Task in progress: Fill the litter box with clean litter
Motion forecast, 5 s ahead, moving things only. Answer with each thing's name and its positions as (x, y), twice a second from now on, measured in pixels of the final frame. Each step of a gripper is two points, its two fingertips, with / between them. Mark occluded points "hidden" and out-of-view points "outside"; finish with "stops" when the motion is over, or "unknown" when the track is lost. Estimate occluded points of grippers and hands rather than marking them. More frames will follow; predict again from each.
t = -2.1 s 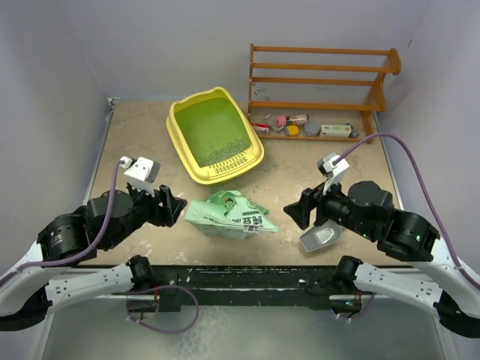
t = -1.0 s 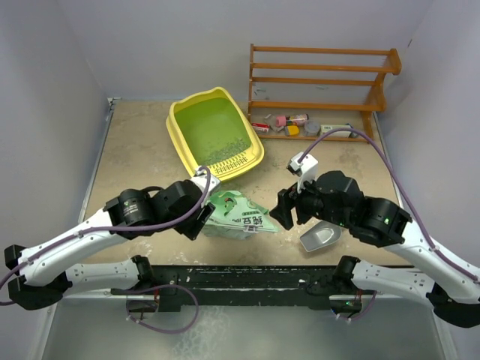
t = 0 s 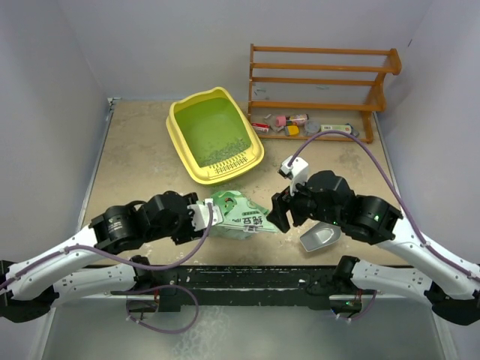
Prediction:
green litter bag: (230, 215) (233, 214) (240, 206) stops
white bag clip: (242, 227) (244, 224) (249, 203) (250, 211) (245, 206) (245, 205) (246, 205) (246, 205) (247, 205) (276, 191) (326, 190)
robot's left gripper: (192, 208)/(197, 228) (199, 216)/(199, 216) (217, 197)/(217, 197) (210, 203)/(210, 203) (208, 193)/(208, 193) stops
robot's right gripper: (267, 216)/(283, 202) (268, 216)/(282, 203) (266, 211)/(280, 195) (264, 202)/(277, 185) (256, 211)/(266, 192) (250, 208)/(261, 192) (254, 198)/(257, 194) (249, 205)/(260, 189) (249, 204)/(253, 199) (265, 193)/(266, 193) (346, 181)/(347, 181)

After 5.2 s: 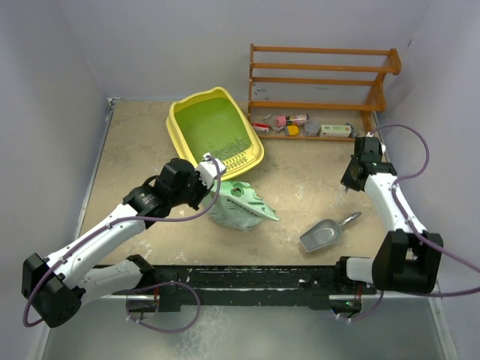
robot's left gripper: (208, 192)/(208, 192) (209, 191)/(212, 195) (210, 190)/(217, 199) (216, 189)/(226, 203) (195, 191)/(215, 200) (214, 185)/(225, 190) (224, 193)/(224, 193) (215, 189)/(215, 189) (215, 191)/(215, 191) (215, 193)/(215, 193) (213, 195)/(213, 195)
robot's right gripper: (349, 184)/(349, 185) (353, 187)/(354, 188) (345, 182)/(357, 189) (329, 170)/(342, 174) (306, 191)/(319, 191) (305, 197)/(317, 196) (304, 199)/(315, 197) (285, 196)/(294, 193) (260, 204)/(268, 199) (247, 215)/(254, 208) (259, 196)/(259, 196)

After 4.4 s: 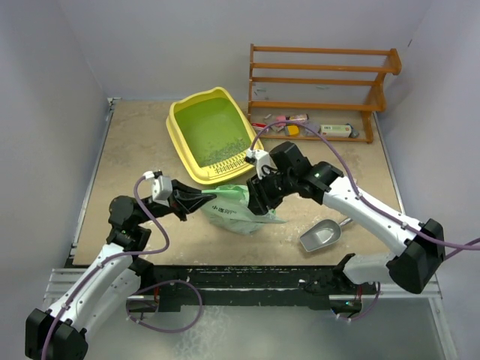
robot's left gripper: (215, 193)/(215, 193) (213, 195)/(213, 195) (211, 195)/(212, 199) (213, 201)/(214, 209) (213, 200)/(215, 208) (213, 200)/(215, 208) (212, 197)/(214, 206) (213, 169)/(217, 177) (207, 175)/(213, 183) stops
robot's right gripper: (247, 213)/(255, 206) (255, 203)/(255, 203) (269, 184)/(269, 184) (261, 188)/(274, 181) (272, 209)/(272, 209) (280, 186)/(280, 186) (280, 183)/(300, 179) (320, 203)/(346, 209) (321, 208)/(341, 215) (318, 213)/(332, 219) (314, 220)/(325, 226)

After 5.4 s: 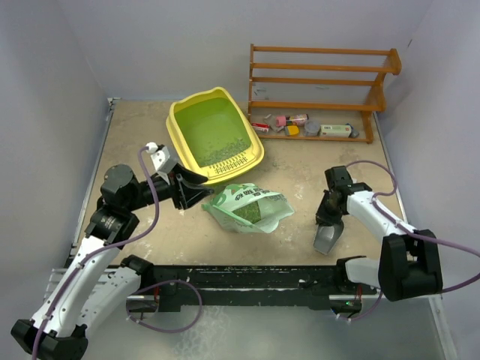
metal scoop: (331, 229) (336, 194) (332, 142) (335, 121) (331, 121) (331, 124) (332, 126) (320, 128) (296, 142) (273, 168) (260, 179)
robot's left gripper: (208, 178)/(213, 189) (211, 177)/(215, 190) (269, 173)/(276, 188) (287, 151)/(301, 162) (297, 148)/(313, 160) (304, 145)/(316, 153) (308, 146)/(309, 146) (294, 134)/(294, 134) (269, 129)/(269, 129) (238, 151)/(238, 151) (236, 161)/(236, 161)
robot's right gripper: (318, 223)/(319, 223) (326, 189)/(326, 189) (323, 137)/(324, 137) (330, 110)/(330, 111) (326, 110)/(326, 110) (323, 117)/(323, 118) (324, 120)/(324, 120) (318, 119)/(321, 126) (311, 147)/(321, 149) (316, 181)/(330, 177) (305, 176)/(316, 173)

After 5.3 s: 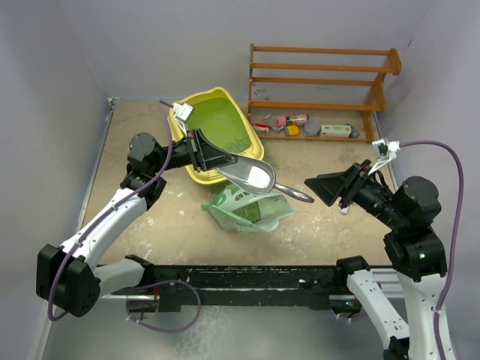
metal scoop: (259, 178) (271, 175) (275, 170) (281, 173) (282, 175) (283, 176) (283, 178) (284, 178) (290, 182) (297, 187) (301, 196)
robot's left gripper: (237, 158)/(237, 158) (246, 160)/(246, 160) (250, 158)/(250, 158) (255, 161)/(255, 161) (259, 162)/(259, 162) (260, 164)/(260, 164) (259, 164)/(259, 164) (260, 165)/(260, 165) (260, 165)/(260, 165) (256, 166)/(262, 167) (217, 166)/(228, 181)
robot's right gripper: (307, 178)/(317, 174) (305, 172)/(313, 171) (307, 169)/(314, 168) (305, 170)/(311, 170) (304, 174)/(308, 174) (304, 176)/(306, 176) (303, 178)/(307, 178) (304, 179)/(307, 179) (303, 179)/(306, 179) (306, 183)/(310, 183) (318, 197)/(322, 196)

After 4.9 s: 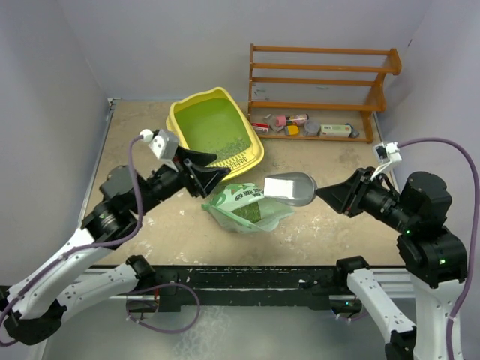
metal scoop: (301, 191) (301, 210) (297, 210) (291, 206) (285, 202) (279, 195) (274, 191) (266, 191) (261, 192) stops
robot's left gripper: (219, 156)/(231, 168) (221, 195)/(230, 210) (208, 192)/(218, 214) (207, 196)/(219, 221) (228, 192)/(235, 210) (235, 195)/(235, 195) (231, 185)/(231, 185) (227, 182)/(227, 182) (229, 182)/(229, 182) (232, 183)/(232, 183) (233, 184)/(233, 184)
robot's right gripper: (318, 188)/(322, 187) (316, 208)/(321, 207) (310, 196)/(314, 195) (297, 197)/(302, 196) (296, 193)/(301, 192) (291, 186)/(296, 184) (280, 183)/(286, 181) (274, 182)/(280, 179) (266, 185)/(272, 183) (262, 186)/(268, 184) (259, 188)/(264, 186)

